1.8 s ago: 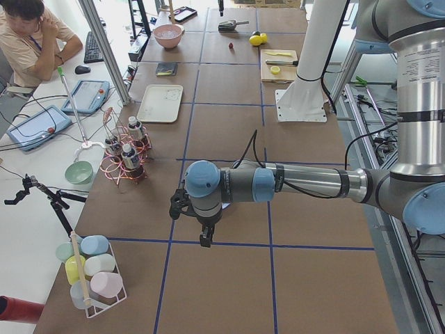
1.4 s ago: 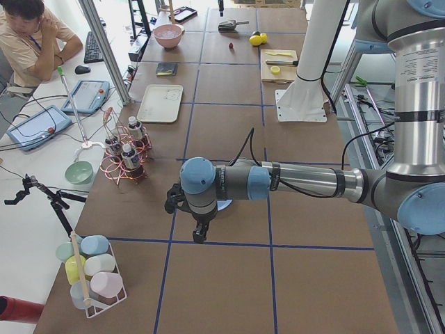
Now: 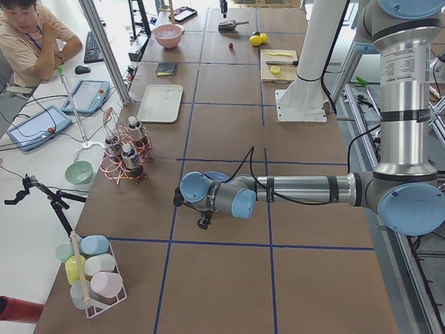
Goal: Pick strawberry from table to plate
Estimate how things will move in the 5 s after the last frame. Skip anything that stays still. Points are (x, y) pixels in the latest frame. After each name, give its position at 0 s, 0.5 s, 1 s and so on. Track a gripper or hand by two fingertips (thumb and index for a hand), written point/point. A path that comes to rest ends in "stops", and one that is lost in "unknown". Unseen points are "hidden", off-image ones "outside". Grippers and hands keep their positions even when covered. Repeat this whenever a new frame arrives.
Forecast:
blue plate: (213, 191) (213, 191) (213, 191) (213, 191) (213, 179) (213, 160) (220, 122) (225, 101) stops
hand on the left: (43, 24)/(48, 19) (43, 25)/(49, 20) (44, 25)/(49, 21) (44, 26)/(50, 21) (43, 25)/(49, 21) (41, 24)/(46, 19) (25, 27)/(27, 21) (16, 29)/(15, 23) stops
robot's left gripper: (208, 222)/(216, 201) (203, 224)/(211, 205) (200, 222)/(208, 203) (203, 219)/(210, 203) (207, 213)/(208, 210) (208, 188)/(208, 186) (215, 137)/(216, 136) (226, 114)/(226, 113) (227, 115)/(227, 114) (227, 115)/(227, 114) (225, 115)/(225, 104)

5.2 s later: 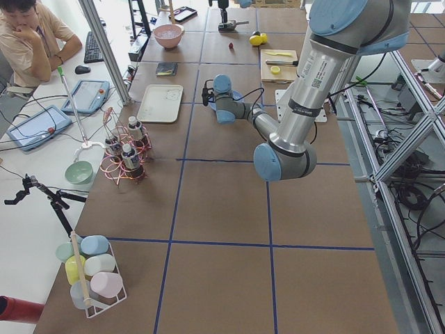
red strawberry: (231, 46) (231, 46) (231, 46) (231, 46) (231, 46) (231, 46) (231, 46) (231, 46) (231, 54) (231, 66) (232, 77)
hand on the left: (17, 31)/(16, 26) (17, 32)/(16, 26) (17, 32)/(16, 26) (17, 31)/(17, 26) (24, 31)/(26, 24) (27, 30)/(30, 23) (27, 30)/(30, 22) (28, 29)/(31, 21) (30, 28)/(33, 18) (34, 27)/(35, 16) (38, 26)/(38, 14)
robot's right gripper: (226, 31)/(224, 26) (229, 44)/(228, 38) (230, 47)/(230, 41) (231, 50)/(231, 45) (230, 51)/(230, 47) (230, 51)/(230, 47) (231, 51)/(231, 47) (231, 50)/(231, 48) (230, 51)/(230, 49) (227, 62)/(228, 61) (232, 84)/(233, 82)

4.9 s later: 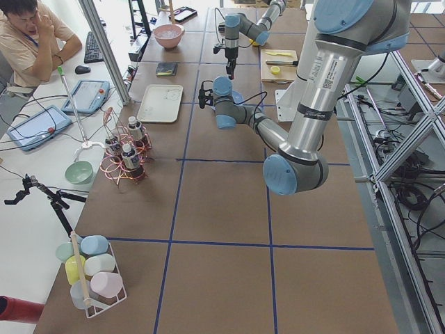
hand on the left: (38, 26)/(38, 13) (38, 26)/(40, 15) (39, 27)/(42, 17) (40, 28)/(44, 19) (40, 31)/(48, 25) (40, 35)/(52, 30) (40, 38)/(55, 33) (40, 38)/(55, 33) (38, 36)/(50, 31) (37, 34)/(45, 28) (35, 32)/(40, 25)
robot's left gripper: (220, 115)/(220, 103) (218, 121)/(218, 108) (219, 124)/(219, 112) (219, 125)/(219, 112) (219, 125)/(219, 112) (219, 125)/(219, 113) (219, 125)/(219, 113) (219, 126)/(219, 113) (219, 126)/(219, 113) (220, 128)/(219, 115) (215, 147)/(218, 134)
robot's right gripper: (231, 81)/(232, 79) (230, 95)/(232, 93) (227, 102)/(229, 99) (226, 104)/(228, 101) (225, 106)/(227, 103) (225, 106)/(227, 103) (225, 105)/(227, 102) (225, 105)/(227, 102) (224, 105)/(227, 99) (224, 98)/(229, 90) (227, 73)/(229, 66)

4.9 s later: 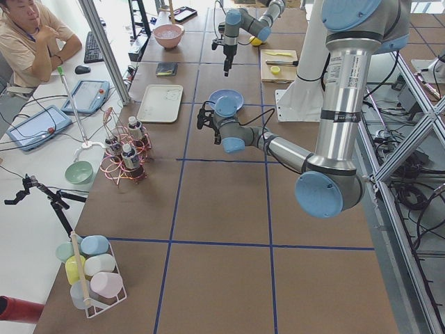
hand on the left: (36, 33)/(41, 26) (32, 29)/(35, 20) (27, 26)/(30, 16) (24, 26)/(24, 18) (20, 27)/(18, 20) (20, 27)/(18, 21) (21, 27)/(21, 21) (22, 28)/(23, 21) stops
robot's left gripper: (216, 142)/(219, 129) (201, 176)/(209, 164) (175, 212)/(186, 198) (181, 229)/(193, 206) (197, 240)/(205, 214) (200, 238)/(202, 212) (200, 239)/(202, 213) (194, 234)/(198, 208) (195, 233)/(201, 208) (200, 238)/(208, 214) (200, 239)/(209, 215)
robot's right gripper: (227, 77)/(230, 70) (225, 48)/(225, 41) (224, 25)/(222, 19) (226, 15)/(224, 10) stops

